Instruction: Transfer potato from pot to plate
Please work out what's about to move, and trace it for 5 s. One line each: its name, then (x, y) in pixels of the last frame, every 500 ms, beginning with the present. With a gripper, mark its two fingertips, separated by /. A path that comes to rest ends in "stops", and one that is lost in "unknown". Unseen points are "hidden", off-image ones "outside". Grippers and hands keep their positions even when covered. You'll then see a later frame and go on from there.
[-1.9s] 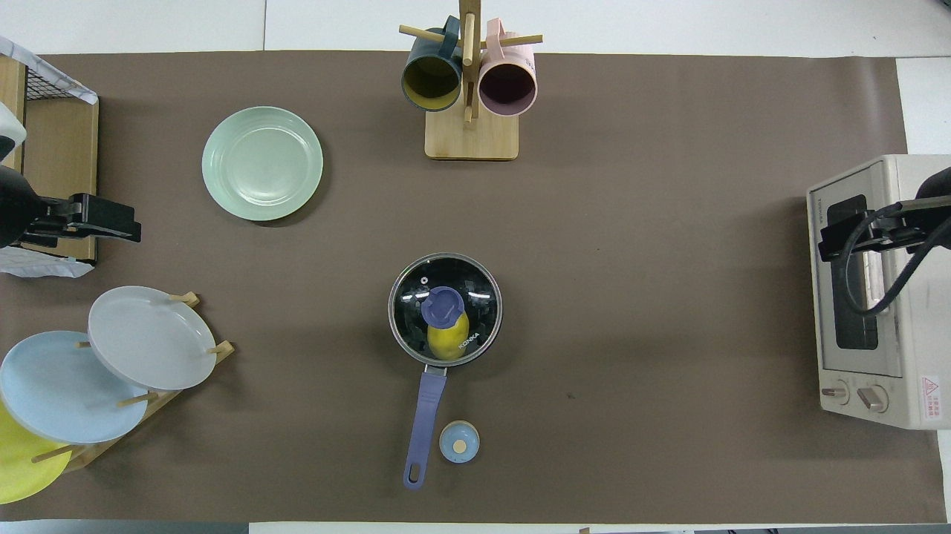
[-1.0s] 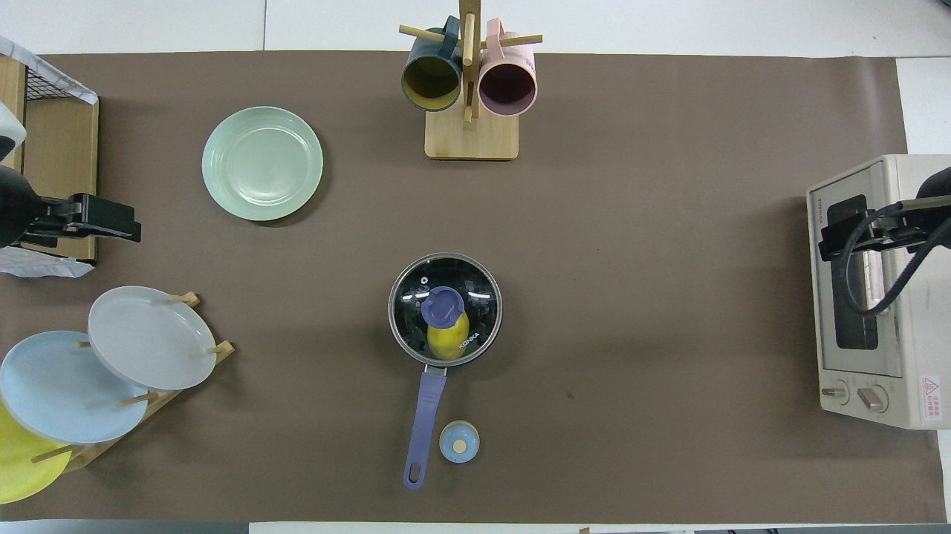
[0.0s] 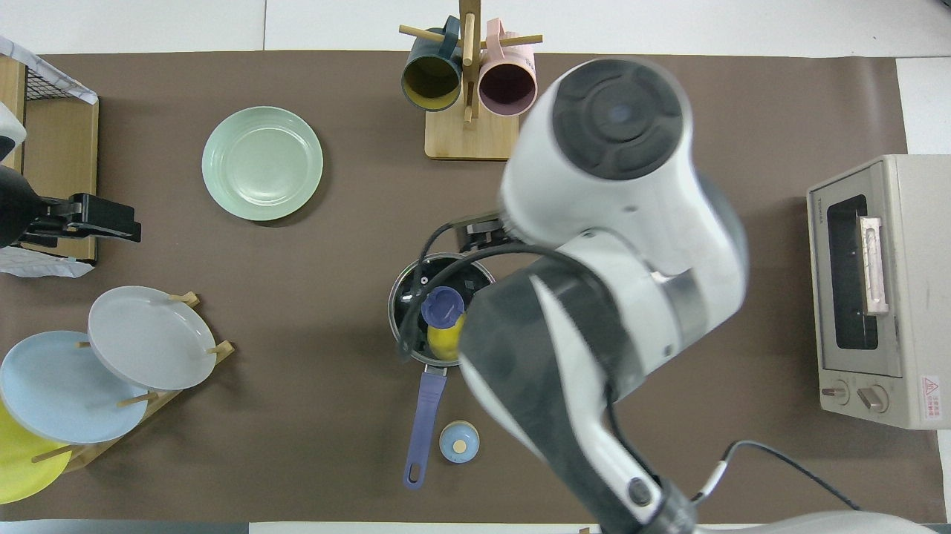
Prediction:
glass lid with blue knob: (444, 309) (444, 309) (444, 309) (444, 309) (444, 309) hidden hidden (670, 235) (711, 260) (707, 268) (704, 270)
robot's left gripper: (131, 231)/(52, 237) (131, 231)/(52, 237) (131, 231)/(52, 237) (130, 228)/(51, 234) (131, 226)/(52, 231) (131, 226)/(52, 231) (159, 228)/(81, 230) (346, 284)/(273, 286) (455, 305)/(396, 307) (463, 299)/(407, 302) (461, 306)/(408, 309)
robot's right gripper: (542, 231)/(473, 244) (456, 264)/(396, 279) (465, 275)/(408, 291) (469, 285)/(412, 300) (463, 290)/(419, 302) (460, 287)/(421, 298) (580, 212)/(540, 227) (731, 205)/(697, 221) (721, 247)/(691, 264) (745, 225)/(695, 250) (860, 212)/(788, 232)

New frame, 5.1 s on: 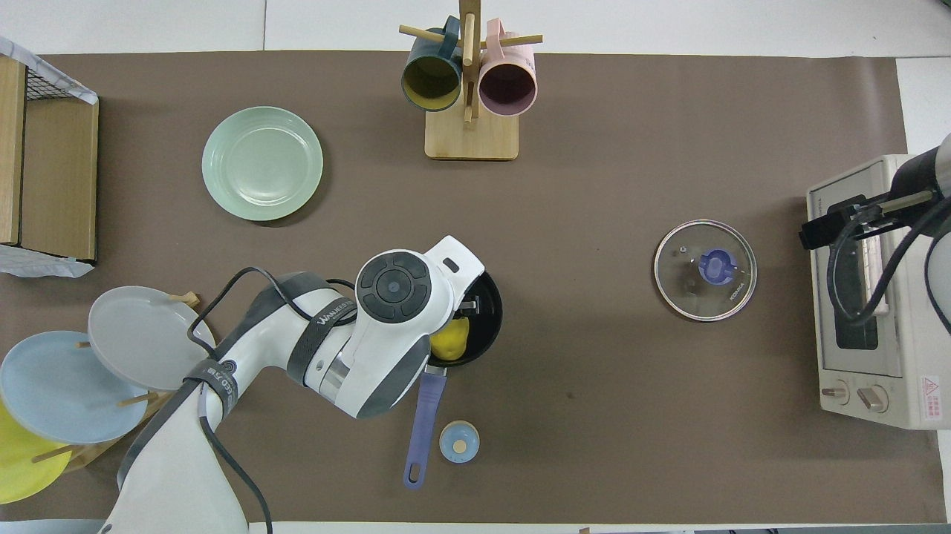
yellow potato: (447, 331) (447, 331) (444, 331) (443, 328) (376, 267) (277, 205) (242, 170) (254, 173) stops
robot's left gripper: (462, 308)/(409, 311) (467, 314)/(418, 315) (458, 315)/(425, 316) (458, 309)/(424, 312) (392, 244)/(354, 252) (261, 173)/(223, 179) (259, 153)/(227, 155) (268, 159)/(233, 160) (230, 137)/(172, 139) (121, 172)/(42, 178) (108, 247)/(27, 252)
robot's right gripper: (873, 218)/(800, 239) (891, 224)/(817, 241) (895, 233)/(821, 249) (901, 230)/(827, 246) stops

